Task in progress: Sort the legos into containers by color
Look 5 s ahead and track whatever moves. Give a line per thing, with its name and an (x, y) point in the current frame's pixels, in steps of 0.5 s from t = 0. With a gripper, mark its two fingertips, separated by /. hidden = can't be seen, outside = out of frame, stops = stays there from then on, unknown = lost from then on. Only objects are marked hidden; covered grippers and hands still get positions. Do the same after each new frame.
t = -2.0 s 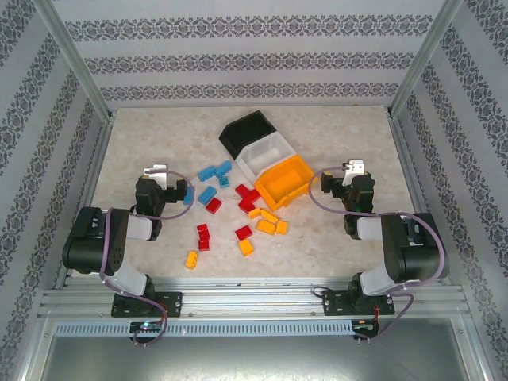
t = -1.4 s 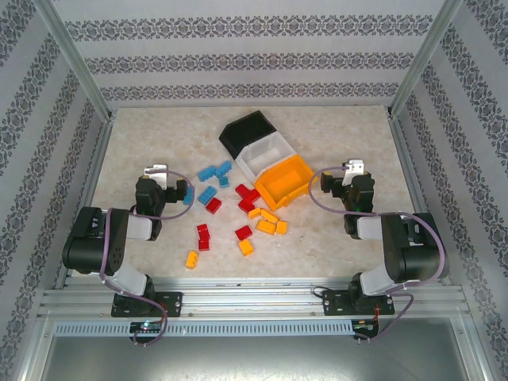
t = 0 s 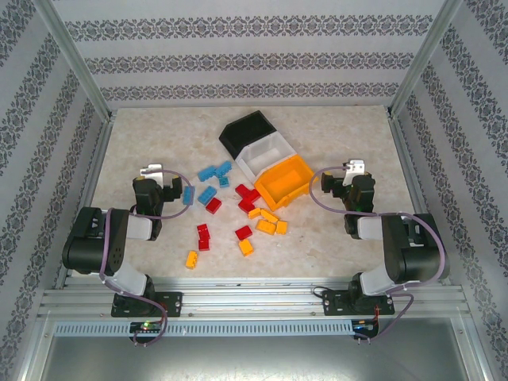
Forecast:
robot's left gripper: (146, 177)/(173, 176) (128, 134)/(160, 130) (172, 192)/(196, 194) (184, 204)/(206, 207) (185, 204)/(208, 209) (185, 204)/(208, 209) (185, 204)/(208, 209) (186, 204)/(209, 210) (192, 207)/(214, 214) (196, 209)/(217, 217) (197, 210)/(218, 218)
robot's right gripper: (329, 172)/(356, 172) (341, 149)/(367, 159) (289, 215)/(313, 215) (280, 231)/(298, 230) (274, 223)/(288, 222) (279, 224)/(293, 224) (287, 229)/(299, 229) (288, 224)/(298, 225) (289, 212)/(299, 213) (286, 202)/(295, 202) (279, 185)/(288, 186)

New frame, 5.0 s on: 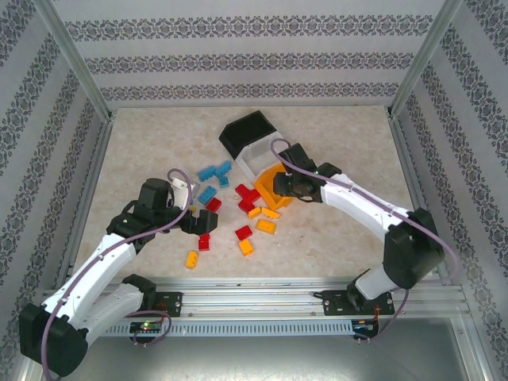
small orange lego brick: (246, 247) (246, 247) (246, 247) (246, 247) hidden hidden hidden hidden hidden (282, 190) (281, 192)
robot's left gripper: (197, 210)/(218, 218) (197, 210)/(218, 219) (198, 211)/(219, 219) (187, 207)/(211, 215) (177, 203)/(204, 211) (177, 204)/(203, 212) (177, 204)/(203, 212) (177, 204)/(203, 212) (179, 205)/(205, 213) stops
robot's right gripper: (279, 186)/(288, 186) (275, 183)/(284, 184) (272, 182)/(287, 182) (257, 212)/(276, 208) (242, 248)/(262, 240) (237, 250)/(256, 241) (242, 246)/(251, 242) (242, 231)/(252, 228) (263, 192)/(272, 190) (279, 182)/(288, 182) (275, 186)/(287, 185)

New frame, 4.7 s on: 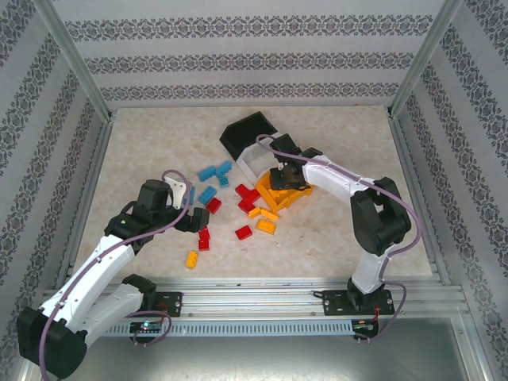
robot's left gripper: (180, 206)/(206, 214) (182, 206)/(207, 215) (186, 208)/(210, 216) (187, 208)/(211, 217) (188, 208)/(212, 217) (188, 208)/(212, 217) (188, 209)/(212, 218) (188, 209)/(212, 218) (188, 209)/(212, 218) (188, 209)/(212, 218) (192, 211)/(215, 221)
robot's right gripper: (276, 184)/(286, 183) (274, 186)/(288, 184) (276, 183)/(293, 182) (274, 200)/(291, 199) (258, 233)/(276, 228) (256, 233)/(274, 226) (255, 229)/(273, 222) (259, 227)/(271, 222) (259, 225)/(267, 222) (256, 214)/(266, 211) (279, 179)/(288, 178)

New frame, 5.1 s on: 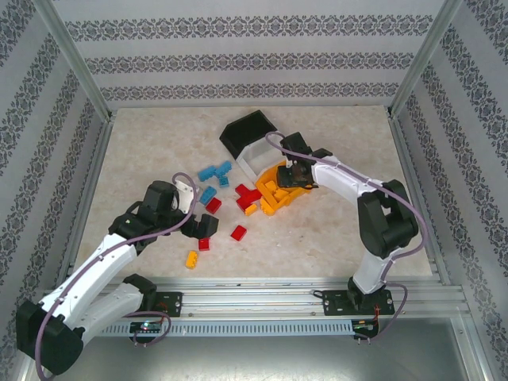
red lego brick: (203, 232) hidden hidden hidden (206, 234) hidden hidden hidden hidden (270, 164) (270, 164)
robot's left gripper: (194, 212)/(216, 222) (198, 216)/(221, 226) (196, 232)/(219, 243) (194, 235)/(213, 242) (200, 233)/(214, 238) (209, 230)/(217, 233) (239, 172)/(248, 174) (261, 154)/(268, 158) (260, 150)/(271, 157) (209, 196)/(225, 202) (193, 232)/(211, 236)
robot's right gripper: (282, 181)/(291, 180) (276, 183)/(292, 181) (271, 190)/(288, 187) (277, 204)/(294, 201) (281, 210)/(298, 208) (282, 214)/(299, 213) (280, 213)/(298, 212) (294, 226)/(311, 227) (296, 229)/(313, 231) (273, 235)/(291, 234) (241, 235)/(263, 231)

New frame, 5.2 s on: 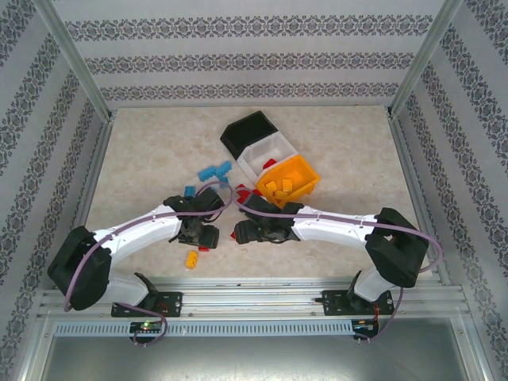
square red lego brick: (204, 245) (204, 245) hidden hidden hidden (278, 158) stops
robot's left gripper: (194, 239)/(211, 242) (200, 245)/(213, 247) (206, 237)/(214, 238) (249, 168)/(257, 171) (268, 153)/(274, 156) (259, 153)/(272, 160) (226, 198)/(239, 205) (222, 224)/(239, 233) (232, 221)/(250, 231) (246, 223)/(256, 228) (247, 223)/(255, 227)
robot's right gripper: (241, 235)/(263, 231) (240, 235)/(262, 231) (246, 232)/(268, 229) (274, 224)/(296, 224) (289, 231)/(311, 233) (288, 233)/(311, 234) (288, 227)/(310, 229) (286, 228)/(308, 231) stops

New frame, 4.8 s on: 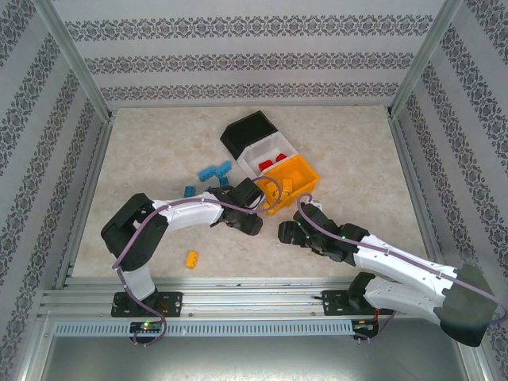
robot's left gripper: (247, 223)/(256, 228) (242, 220)/(250, 225) (239, 170)/(250, 175) (229, 217)/(244, 227) (235, 225)/(250, 236) (236, 224)/(250, 235) (239, 226)/(248, 232) (237, 209)/(247, 214) (247, 159)/(260, 163) (232, 215)/(245, 222) (239, 220)/(252, 229)

